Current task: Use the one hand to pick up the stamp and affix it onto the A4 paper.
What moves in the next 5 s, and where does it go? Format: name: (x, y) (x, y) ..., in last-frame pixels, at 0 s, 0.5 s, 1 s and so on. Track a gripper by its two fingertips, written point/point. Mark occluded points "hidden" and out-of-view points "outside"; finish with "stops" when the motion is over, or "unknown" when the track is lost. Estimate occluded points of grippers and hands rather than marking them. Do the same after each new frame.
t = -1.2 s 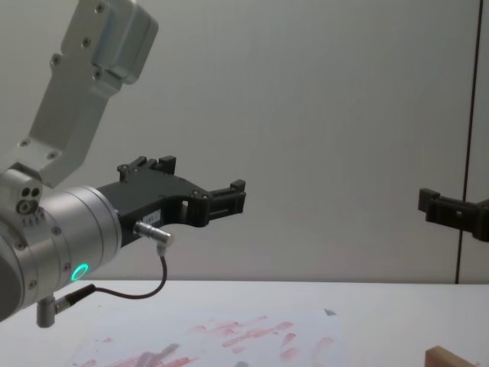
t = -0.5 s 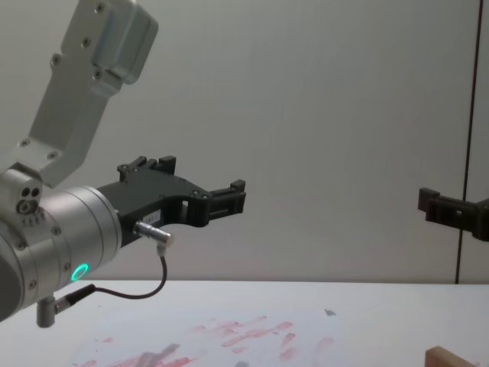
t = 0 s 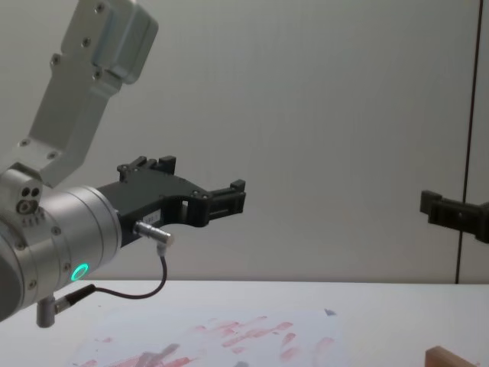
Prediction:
wooden stamp: (449, 364) (449, 364) (449, 364) (449, 364) (449, 364) (449, 364) (449, 364) (444, 356) (408, 310) (324, 270) (271, 291)
robot's right gripper: (422, 204)/(487, 192) (446, 243)/outside (464, 302)/outside (445, 355)/outside outside/(487, 347) outside/(468, 355) outside/(451, 363) outside/(444, 365) (394, 305)/(407, 300) (306, 256)/(318, 252) (249, 292)/(261, 285)

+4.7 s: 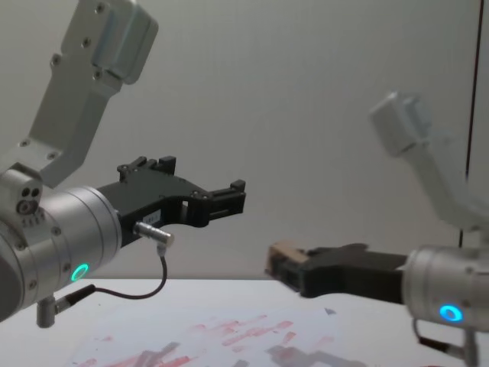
wooden stamp: (287, 265) (260, 309) (262, 325) (264, 341) (266, 357) (263, 322) (282, 229) (369, 239) (406, 261) (427, 305) (436, 327)
robot's right gripper: (273, 264)/(285, 259) (247, 310)/(258, 303) (246, 343)/(257, 335) (246, 360)/(257, 353) outside/(267, 365) (249, 325)/(261, 318) (272, 227)/(284, 223) (355, 237)/(368, 234) (391, 260)/(404, 256) (411, 306)/(423, 300) (420, 329)/(433, 323)

